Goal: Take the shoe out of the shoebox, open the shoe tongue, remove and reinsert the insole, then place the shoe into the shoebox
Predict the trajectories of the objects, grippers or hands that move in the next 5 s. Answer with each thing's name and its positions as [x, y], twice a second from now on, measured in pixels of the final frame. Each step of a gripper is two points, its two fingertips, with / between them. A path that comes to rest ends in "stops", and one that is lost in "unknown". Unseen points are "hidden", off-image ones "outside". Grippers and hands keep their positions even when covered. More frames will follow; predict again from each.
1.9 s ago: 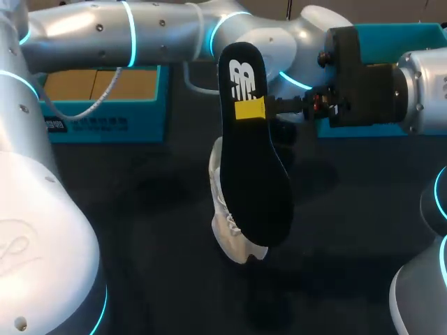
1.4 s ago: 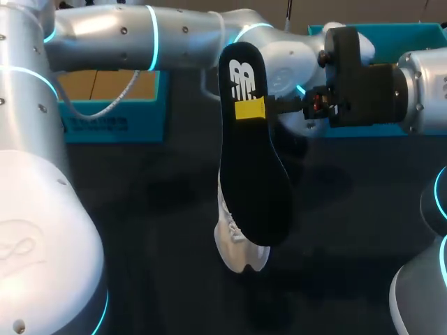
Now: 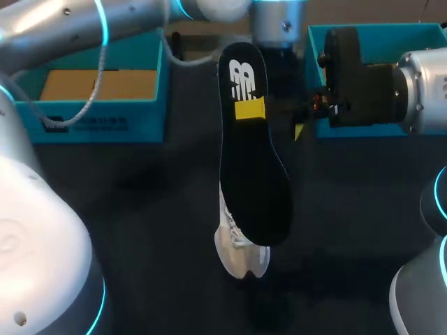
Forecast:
black and blue insole: [253, 149] [253, 149] [253, 149] [261, 138] [269, 128] [277, 117] [277, 120] [276, 112] [268, 102] [263, 102] [257, 99]
robot's left gripper: [291, 141]/[255, 146] [285, 104]/[245, 117] [277, 84]/[237, 105] [276, 84]/[238, 108] [271, 69]/[238, 99] [250, 70]/[226, 106] [247, 72]/[229, 111] [246, 73]/[234, 112] [241, 69]/[233, 109] [234, 68]/[228, 107] [232, 71]/[228, 110]
robot's right gripper: [235, 112]/[235, 112] [235, 112]/[235, 112] [235, 112]/[235, 112] [235, 112]/[235, 112] [247, 94]/[247, 95] [274, 70]/[273, 70] [272, 79]/[271, 79] [285, 69]/[284, 70] [274, 58]/[274, 60] [279, 64]/[279, 66] [271, 57]/[271, 58]

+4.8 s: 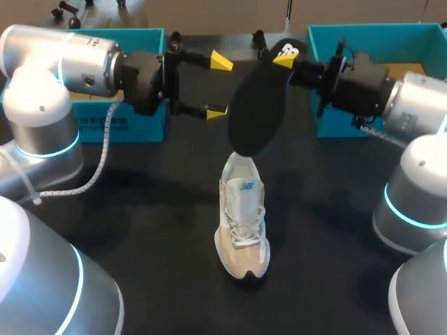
black and blue insole: [261, 100] [253, 98] [245, 99] [242, 96] [239, 93] [233, 95] [234, 98] [233, 95] [229, 92] [225, 89] [222, 89]
robot's left gripper: [232, 69]/[227, 108] [233, 70]/[232, 110] [237, 73]/[236, 108] [241, 90]/[241, 95] [240, 89]/[240, 91] [232, 90]/[232, 92] [233, 93]/[233, 96] [231, 91]/[231, 93] [228, 91]/[228, 93] [226, 89]/[227, 91] [219, 85]/[219, 88]
robot's right gripper: [275, 61]/[275, 63] [263, 56]/[263, 58] [251, 64]/[251, 65] [246, 67]/[246, 68] [246, 57]/[246, 79] [263, 59]/[266, 96] [272, 62]/[275, 99] [296, 72]/[295, 106] [313, 73]/[310, 108] stops

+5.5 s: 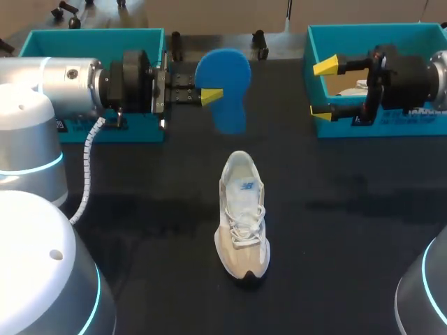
black and blue insole: [225, 88] [225, 87] [224, 93] [228, 108] [237, 120] [245, 124] [250, 124] [252, 127] [253, 132] stops
robot's left gripper: [223, 88]/[222, 90] [223, 85]/[223, 87] [221, 87]/[221, 87] [224, 95]/[224, 94] [231, 102]/[231, 100] [240, 106]/[240, 103] [248, 104]/[248, 102] [251, 109]/[251, 107] stops
robot's right gripper: [314, 74]/[311, 109] [314, 74]/[311, 109] [314, 74]/[311, 109] [311, 74]/[309, 110] [282, 63]/[293, 99] [275, 54]/[297, 90] [263, 46]/[297, 79] [259, 45]/[299, 74] [257, 66]/[300, 81] [238, 76]/[284, 78] [221, 91]/[268, 88]

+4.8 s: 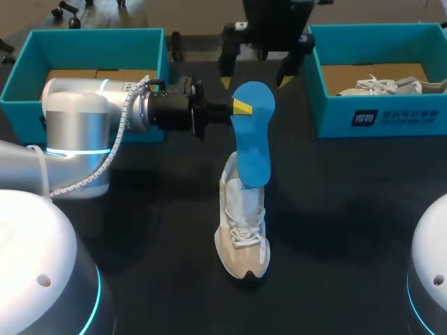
black and blue insole: [253, 132] [253, 132] [253, 132] [253, 133] [253, 133] [253, 133] [253, 133] [253, 133] [253, 133] [251, 116] [248, 93]
robot's left gripper: [251, 112]/[251, 110] [251, 112]/[251, 110] [251, 112]/[251, 110] [251, 112]/[251, 110] [251, 112]/[251, 110] [251, 112]/[251, 110] [251, 112]/[251, 110] [251, 112]/[251, 110] [251, 112]/[251, 110] [249, 102]/[249, 100] [246, 86]/[246, 86]
robot's right gripper: [229, 85]/[276, 84] [217, 90]/[264, 87] [218, 89]/[265, 86] [245, 83]/[290, 81] [276, 74]/[318, 77] [284, 80]/[318, 92] [290, 94]/[313, 113] [300, 106]/[311, 131] [303, 112]/[308, 139] stops

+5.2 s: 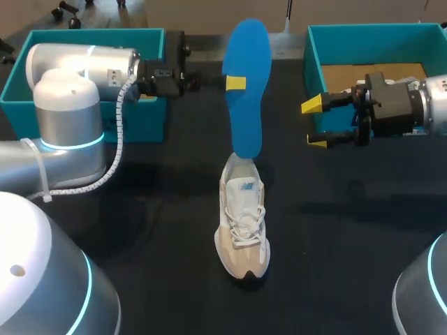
black and blue insole: [247, 85] [244, 75] [243, 75] [244, 86] [247, 84] [249, 83] [251, 92] [261, 94] [265, 96] [267, 97] [267, 100]
robot's left gripper: [245, 82]/[245, 83] [240, 75]/[240, 76] [240, 76]/[240, 78] [241, 87]/[240, 90] [245, 80]/[245, 83] [246, 83]/[245, 85] [248, 95]/[248, 97] [258, 97]/[258, 99] [263, 98]/[263, 100] [265, 99]/[265, 100] [264, 97]/[264, 104]
robot's right gripper: [302, 112]/[308, 138] [302, 112]/[308, 138] [302, 111]/[307, 138] [302, 111]/[307, 138] [302, 111]/[307, 138] [302, 111]/[307, 138] [293, 105]/[301, 132] [276, 107]/[284, 129] [267, 109]/[271, 122] [265, 110]/[268, 118] [265, 114]/[265, 115]

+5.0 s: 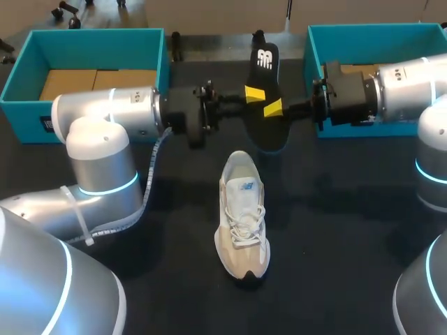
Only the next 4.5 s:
black and blue insole: [267, 100] [270, 105] [270, 100] [270, 95] [269, 94] [267, 97] [266, 101] [263, 103] [260, 106] [255, 113]
robot's left gripper: [264, 97]/[264, 104] [241, 80]/[242, 111] [210, 88]/[216, 125] [212, 90]/[218, 127] [209, 91]/[214, 129] [198, 102]/[192, 143] [196, 129]/[181, 166] [207, 141]/[190, 173] [209, 151]/[195, 183] [208, 159]/[196, 191]
robot's right gripper: [265, 114]/[265, 115] [268, 117]/[269, 118] [267, 114]/[267, 115] [265, 113]/[265, 113] [269, 111]/[269, 112] [269, 117]/[270, 117] [266, 124]/[266, 124] [258, 129]/[258, 129] [257, 129]/[257, 129] [250, 138]/[250, 138]

